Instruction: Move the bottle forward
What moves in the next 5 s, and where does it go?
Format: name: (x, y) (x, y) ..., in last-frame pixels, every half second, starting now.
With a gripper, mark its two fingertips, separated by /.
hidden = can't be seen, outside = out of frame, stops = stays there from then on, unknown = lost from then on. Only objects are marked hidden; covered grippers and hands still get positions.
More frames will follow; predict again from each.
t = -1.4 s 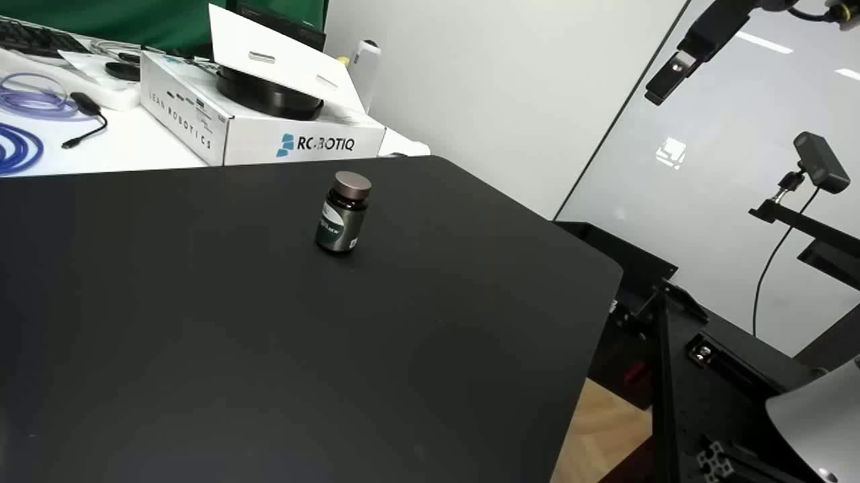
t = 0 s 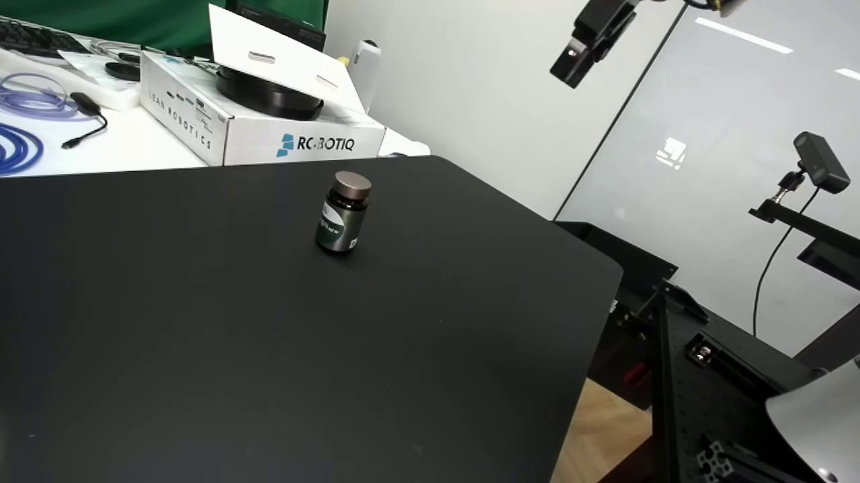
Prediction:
small dark supplement bottle: (343, 213) (343, 213) (343, 213) (343, 213) (343, 213) (343, 213) (343, 213) (343, 213) (344, 211) (363, 176) (429, 174)
gripper: (565, 83)/(555, 77) (463, 90)/(444, 91) (432, 93)/(410, 98) (424, 108)/(403, 116) (396, 148)/(376, 161) (379, 165)/(359, 180) (369, 166)/(349, 182) (361, 175)/(341, 192) (361, 186)/(348, 198) (372, 145)/(360, 154) (445, 147)/(438, 156)

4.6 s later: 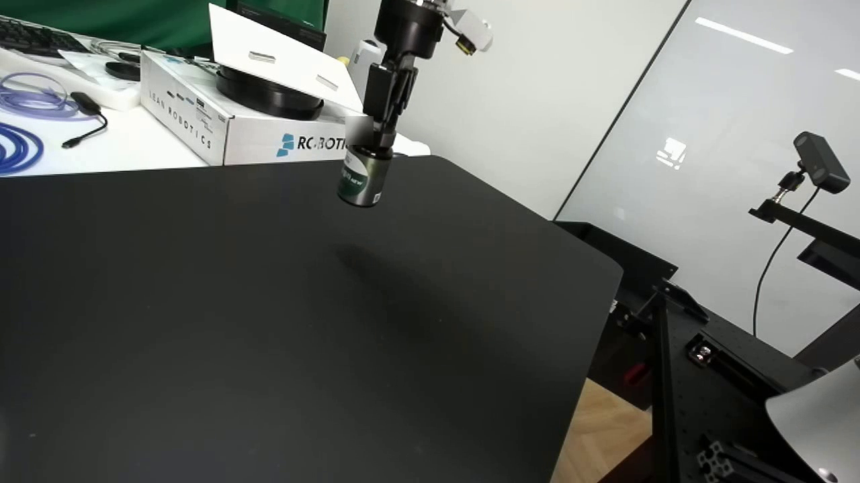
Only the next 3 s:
small dark supplement bottle: (367, 168) (445, 184) (504, 229) (501, 259) (499, 271) stops
gripper: (382, 138)/(370, 147) (465, 153)/(459, 163) (524, 206)/(520, 219) (517, 233)/(509, 246) (516, 248)/(507, 262) (520, 235)/(506, 254) (541, 179)/(529, 194)

